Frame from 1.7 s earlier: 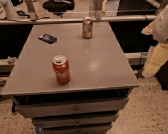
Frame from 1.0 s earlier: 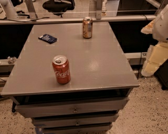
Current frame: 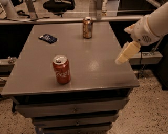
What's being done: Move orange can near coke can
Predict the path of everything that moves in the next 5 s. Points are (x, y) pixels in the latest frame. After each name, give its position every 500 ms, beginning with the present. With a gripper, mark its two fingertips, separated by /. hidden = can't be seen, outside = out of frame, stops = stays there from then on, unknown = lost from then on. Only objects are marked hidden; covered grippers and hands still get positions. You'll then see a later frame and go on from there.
orange can: (87, 28) (87, 28) (87, 28) (87, 28) (87, 28) (87, 28) (87, 28) (88, 27) (89, 27) (91, 27) (92, 26)
robot gripper: (117, 62)/(125, 30) (105, 56)/(117, 31) (101, 53)/(114, 31) (98, 49)/(114, 29) (93, 41)/(110, 25) (88, 34)/(105, 21) (82, 31)/(98, 19) (82, 29)/(90, 21) (84, 28)/(89, 23) (86, 28)/(90, 23) (87, 28)/(92, 22)

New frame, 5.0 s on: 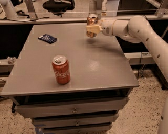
orange can: (92, 26) (92, 29) (91, 31) (90, 35) (89, 43) (87, 51) (86, 58) (84, 65) (83, 71) (79, 72) (78, 71)
robot gripper: (87, 28)/(92, 22) (86, 31)/(91, 25) (85, 33)/(90, 26) (85, 38)/(89, 30) (84, 47)/(88, 37) (81, 55)/(86, 44) (80, 63)/(85, 51) (79, 71)/(83, 58) (78, 77)/(82, 63) (75, 79)/(78, 63) (73, 79)/(76, 62)

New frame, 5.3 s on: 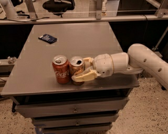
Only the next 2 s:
robot gripper: (73, 78)/(76, 62) (77, 82)/(76, 56) (80, 86)/(77, 51) (85, 80)/(83, 44) (93, 66)/(94, 29)

